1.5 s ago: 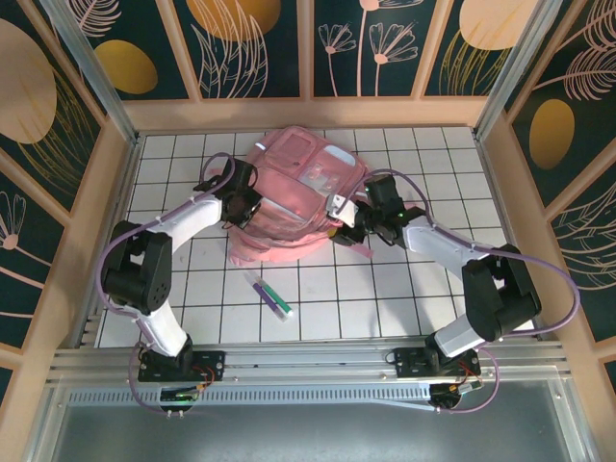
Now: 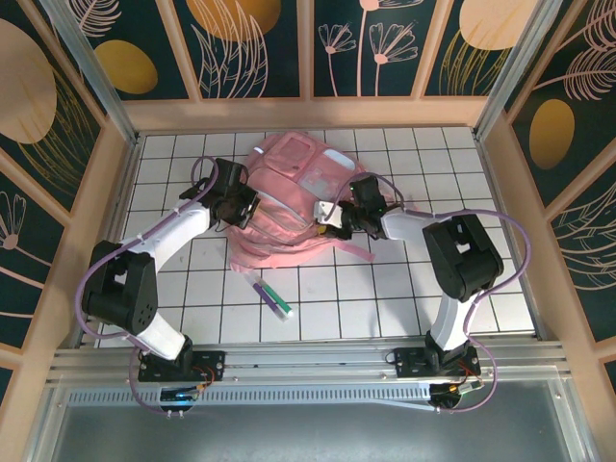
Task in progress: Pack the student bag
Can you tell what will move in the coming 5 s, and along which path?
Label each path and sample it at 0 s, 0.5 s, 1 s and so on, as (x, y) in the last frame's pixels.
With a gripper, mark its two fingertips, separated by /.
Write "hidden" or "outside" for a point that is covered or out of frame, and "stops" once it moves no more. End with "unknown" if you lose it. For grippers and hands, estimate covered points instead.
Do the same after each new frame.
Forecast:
robot's right gripper: (318, 229)/(318, 221) (313, 229)/(314, 221) (309, 229)/(310, 224) (316, 218)/(316, 217) (322, 230)/(324, 220) (318, 233)/(321, 222) (320, 229)/(321, 221) (317, 229)/(319, 219) (313, 230)/(315, 222) (311, 232)/(311, 229) (311, 230)/(311, 230)

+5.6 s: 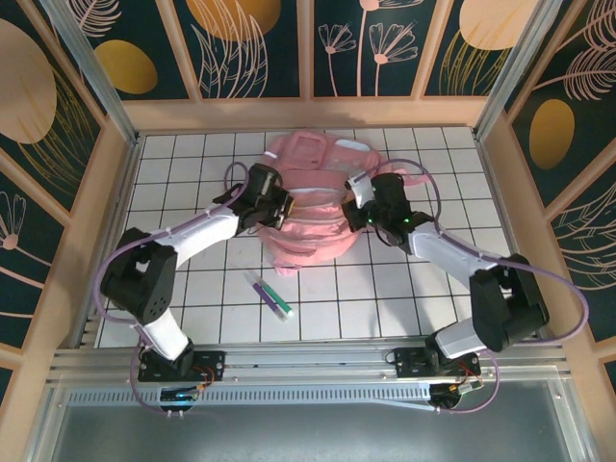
pink backpack: (319, 197) (357, 203) (364, 205) (359, 203) (362, 200) (366, 199) (367, 199) (367, 200) (336, 194) (319, 191) (339, 197)
robot's left gripper: (291, 205)/(291, 205) (323, 204)/(323, 204) (323, 204)/(323, 204) (301, 207)/(310, 201) (273, 190)/(278, 189) (304, 169)/(324, 166) (322, 175)/(334, 174) (321, 184)/(330, 183) (301, 190)/(302, 189) (301, 204)/(302, 203) (318, 208)/(319, 207)
robot's right gripper: (342, 205)/(343, 205) (349, 248)/(350, 248) (334, 242)/(335, 242) (327, 228)/(328, 228) (341, 228)/(342, 228) (350, 229)/(350, 229) (353, 227)/(353, 227) (354, 225)/(354, 225) (355, 219)/(355, 219) (354, 208)/(355, 208) (336, 230)/(337, 230)

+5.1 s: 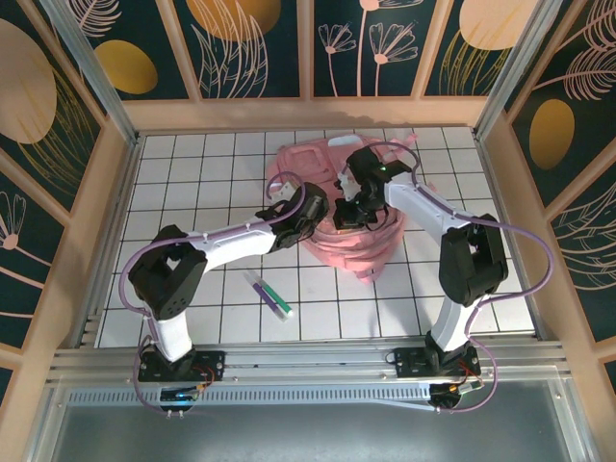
pink backpack: (344, 198) (343, 198) (343, 198) (345, 198) (335, 199) (308, 202) (296, 200) stops
robot's left gripper: (317, 209)/(321, 204) (278, 177)/(297, 174) (302, 190)/(310, 212) (314, 188)/(310, 211) (319, 206)/(319, 206) (299, 214)/(300, 214) (304, 216)/(304, 216) (310, 215)/(310, 215) (307, 217)/(308, 217) (296, 199)/(308, 219) (329, 179)/(355, 200)
robot's right gripper: (337, 229)/(337, 229) (341, 228)/(341, 228) (344, 228)/(344, 228) (346, 226)/(346, 226) (355, 223)/(355, 223) (341, 214)/(341, 214) (330, 224)/(330, 224) (317, 224)/(319, 224) (321, 217)/(331, 218) (375, 189)/(394, 199) (383, 191)/(402, 204)

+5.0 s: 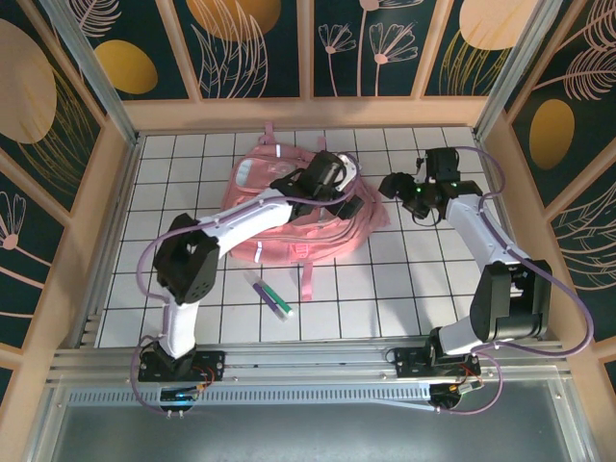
pink backpack: (298, 203) (298, 204) (298, 204) (298, 204) (298, 204) (291, 201) (285, 202) (274, 199) (270, 198) stops
robot's left gripper: (329, 179)/(355, 200) (333, 191)/(336, 193) (318, 192)/(339, 201) (312, 192)/(342, 202) (314, 200)/(344, 211) (328, 201)/(329, 201) (314, 195)/(314, 195) (301, 194)/(301, 194) (271, 192)/(271, 192) (280, 193)/(280, 193) (286, 186)/(286, 186)
robot's right gripper: (383, 190)/(402, 204) (377, 191)/(392, 203) (368, 193)/(382, 204) (368, 194)/(382, 205) (368, 194)/(381, 205) (366, 195)/(379, 206) (333, 205)/(347, 214) (324, 213)/(324, 213) (324, 218)/(324, 218) (318, 213)/(332, 217) (281, 287)/(295, 274)

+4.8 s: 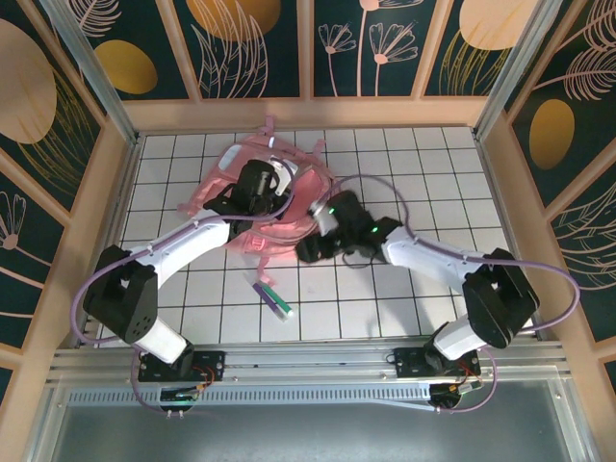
green marker: (275, 297) (276, 297) (287, 287) (313, 263) (327, 232) (311, 200) hidden hidden hidden hidden hidden
purple marker: (267, 298) (267, 298) (267, 298) (267, 298) (267, 298) (267, 298) (267, 298) (274, 295) (292, 286) (306, 278) hidden
robot's left gripper: (285, 189)/(285, 189) (286, 186)/(286, 186) (285, 185)/(286, 185) (286, 185)/(286, 185) (286, 185)/(287, 185) (291, 181)/(291, 181) (289, 175)/(289, 175) (289, 172)/(289, 172) (288, 173)/(288, 174) (289, 173)/(289, 173) (294, 178)/(295, 178)
robot's right gripper: (298, 252)/(314, 245) (275, 302)/(287, 287) (283, 297)/(290, 288) (308, 289)/(311, 287) (337, 236)/(339, 236) (289, 187)/(292, 190) (310, 219)/(323, 225) (271, 307)/(284, 289) (270, 303)/(278, 292) (314, 265)/(318, 263) (315, 199)/(318, 202)

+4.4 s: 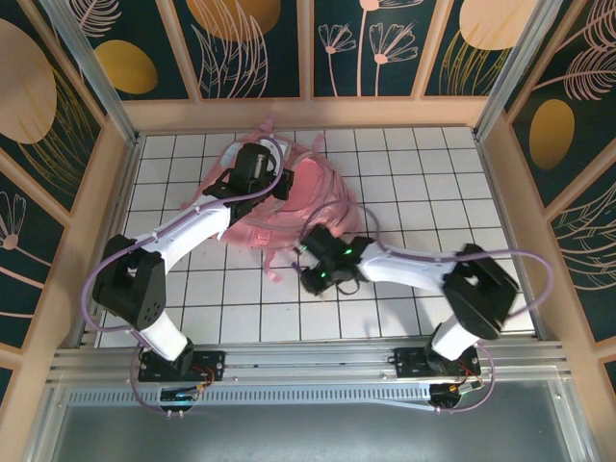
pink backpack: (275, 195) (275, 195) (275, 195) (275, 195) (273, 195) (273, 194) (276, 192) (282, 193) (287, 201) (288, 203) (287, 209)
robot's left gripper: (288, 173)/(288, 173) (293, 177)/(294, 177) (295, 177)/(295, 177) (294, 170)/(310, 178) (267, 199)/(276, 227) (264, 201)/(263, 221) (271, 207)/(268, 222) (285, 201)/(285, 201) (294, 211)/(294, 211) (295, 215)/(295, 215) (291, 219)/(292, 219)
robot's right gripper: (307, 284)/(311, 282) (321, 207)/(324, 209) (286, 178)/(293, 189) (326, 188)/(339, 198) (341, 212)/(356, 218) (342, 212)/(357, 218) (342, 211)/(357, 217) (329, 218)/(344, 223) (305, 213)/(321, 214) (303, 212)/(315, 213) (309, 217)/(309, 217)

